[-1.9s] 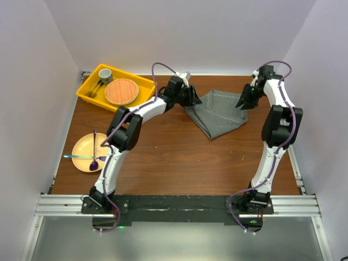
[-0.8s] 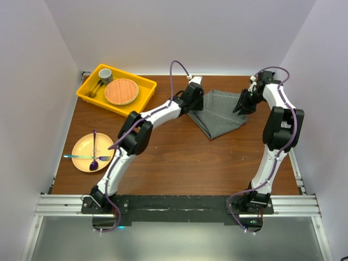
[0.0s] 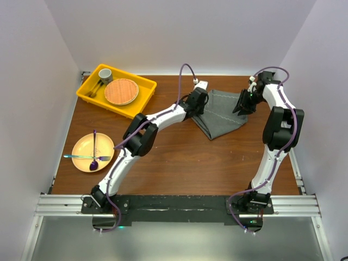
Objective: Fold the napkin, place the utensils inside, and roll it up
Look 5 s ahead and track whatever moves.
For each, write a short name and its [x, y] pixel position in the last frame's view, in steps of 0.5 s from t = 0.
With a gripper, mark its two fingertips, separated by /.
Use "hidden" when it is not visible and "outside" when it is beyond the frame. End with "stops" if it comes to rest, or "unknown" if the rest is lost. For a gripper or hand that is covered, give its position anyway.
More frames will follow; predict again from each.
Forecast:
robot's left gripper: [197, 107]/[201, 108] [198, 101]/[205, 103] [174, 88]/[181, 87] [166, 97]/[173, 96] [165, 96]/[172, 95] [165, 96]/[172, 95] [165, 95]/[172, 94] [165, 94]/[172, 93] [183, 93]/[185, 93] [202, 108]/[202, 108] [196, 112]/[196, 112]
robot's right gripper: [233, 112]/[238, 114] [232, 112]/[236, 114] [196, 110]/[206, 109] [197, 110]/[203, 108] [195, 112]/[201, 111] [196, 110]/[197, 110] [196, 107]/[196, 107] [191, 109]/[193, 108] [213, 103]/[218, 104] [235, 112]/[235, 112] [234, 116]/[235, 116]

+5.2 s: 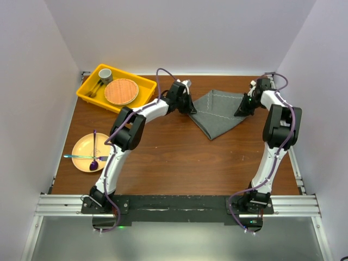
grey cloth napkin: [219, 113] [219, 113] [219, 113] [219, 113] [219, 113] [219, 113] [219, 113] [218, 113] [217, 113] [215, 114] [210, 116]
robot's left gripper: [196, 111]/[196, 111] [196, 110]/[196, 110] [187, 99]/[191, 98] [160, 116]/[164, 115] [158, 120]/[162, 119] [159, 120]/[163, 119] [159, 122]/[163, 121] [159, 122]/[163, 121] [162, 126]/[168, 122] [175, 123]/[181, 117] [178, 123]/[185, 115]
robot's right gripper: [235, 115]/[236, 115] [239, 116]/[240, 116] [232, 111]/[242, 112] [196, 120]/[206, 112] [194, 127]/[205, 117] [197, 126]/[205, 118] [196, 127]/[205, 119] [197, 126]/[204, 120] [199, 123]/[201, 122] [196, 124]/[197, 123] [192, 125]/[194, 124]

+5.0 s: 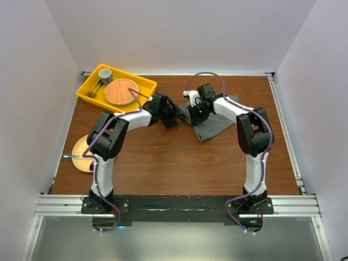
grey cloth napkin: [210, 116] [210, 116] [210, 116] [210, 116] [210, 116] [209, 118] [208, 121] [207, 123] [205, 122] [202, 123] [200, 127]
robot's left gripper: [178, 123]/[185, 115] [181, 122]/[188, 115] [179, 123]/[186, 116] [183, 121]/[190, 113] [185, 119]/[187, 117] [185, 119]/[185, 119] [183, 123]/[183, 123] [182, 125]/[183, 124] [180, 123]/[180, 122] [171, 109]/[180, 105] [164, 125]/[174, 121]
robot's right gripper: [192, 125]/[194, 124] [192, 126]/[193, 125] [191, 126]/[193, 125] [191, 126]/[193, 125] [191, 126]/[192, 125] [187, 130]/[193, 126] [184, 139]/[194, 130] [183, 137]/[193, 130] [186, 132]/[186, 132] [181, 134]/[181, 134] [181, 138]/[181, 138]

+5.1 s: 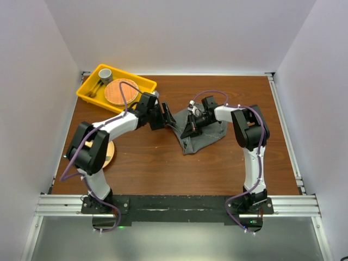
grey cloth napkin: [200, 128] [200, 127] [202, 126] [202, 125] [201, 124] [200, 124] [199, 123] stops
robot's left gripper: [165, 127]/[175, 122] [175, 130]/[182, 126] [183, 127]/[184, 126] [185, 126]/[185, 126] [184, 126]/[184, 126] [183, 127]/[183, 127] [183, 127]/[183, 127] [182, 125]/[182, 125] [176, 121]/[182, 118] [168, 123]/[176, 118] [175, 120]/[182, 116]
robot's right gripper: [181, 138]/[181, 138] [184, 138]/[184, 138] [186, 136]/[187, 136] [187, 135]/[187, 135] [188, 132]/[198, 129] [182, 145]/[194, 135] [183, 146]/[190, 139] [187, 140]/[188, 140] [184, 139]/[184, 139] [181, 138]/[182, 138] [180, 137]/[180, 137]

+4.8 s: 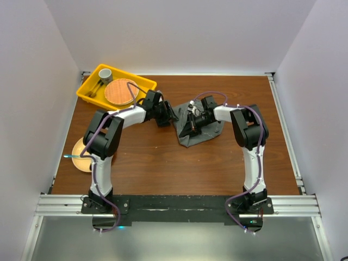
grey cloth napkin: [198, 121] [199, 119] [200, 117] [201, 118] [200, 119] [199, 119] [199, 121] [197, 127] [197, 132] stops
robot's left gripper: [170, 124]/[178, 120] [178, 119]/[179, 119] [181, 117]/[181, 117] [181, 120]/[181, 120] [180, 124]/[180, 124] [180, 124]/[180, 124] [173, 126]/[179, 122] [167, 128]/[178, 123] [170, 130]/[179, 126] [176, 131]/[181, 128] [174, 130]/[181, 124]
robot's right gripper: [180, 137]/[181, 137] [180, 137]/[181, 137] [184, 132]/[188, 134] [183, 124]/[193, 118] [180, 133]/[189, 122] [184, 132]/[187, 129] [183, 131]/[184, 131] [174, 136]/[175, 136] [176, 136]/[176, 136] stops

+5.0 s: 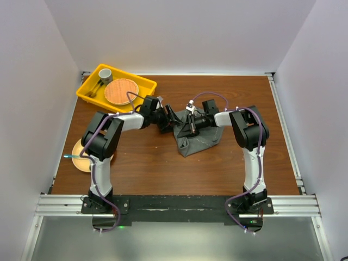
grey cloth napkin: [197, 132] [197, 129] [197, 127] [197, 126] [197, 126] [197, 126] [194, 125] [189, 125] [185, 128] [187, 131] [190, 131]
robot's left gripper: [174, 129]/[182, 123] [178, 126]/[179, 125] [177, 126]/[178, 126] [177, 126]/[178, 126] [177, 126]/[177, 126] [177, 127]/[177, 126] [176, 126]/[177, 126] [164, 128]/[177, 123] [161, 119]/[169, 117] [172, 124]/[172, 124] [173, 126]/[173, 126]
robot's right gripper: [178, 137]/[178, 138] [179, 136]/[179, 137] [178, 135]/[183, 134] [175, 136]/[184, 127] [178, 141]/[184, 134] [177, 143]/[184, 135] [183, 136]/[183, 135] [174, 139]/[174, 139] [175, 143]/[175, 143] [176, 143]/[176, 143] [180, 141]/[184, 142]

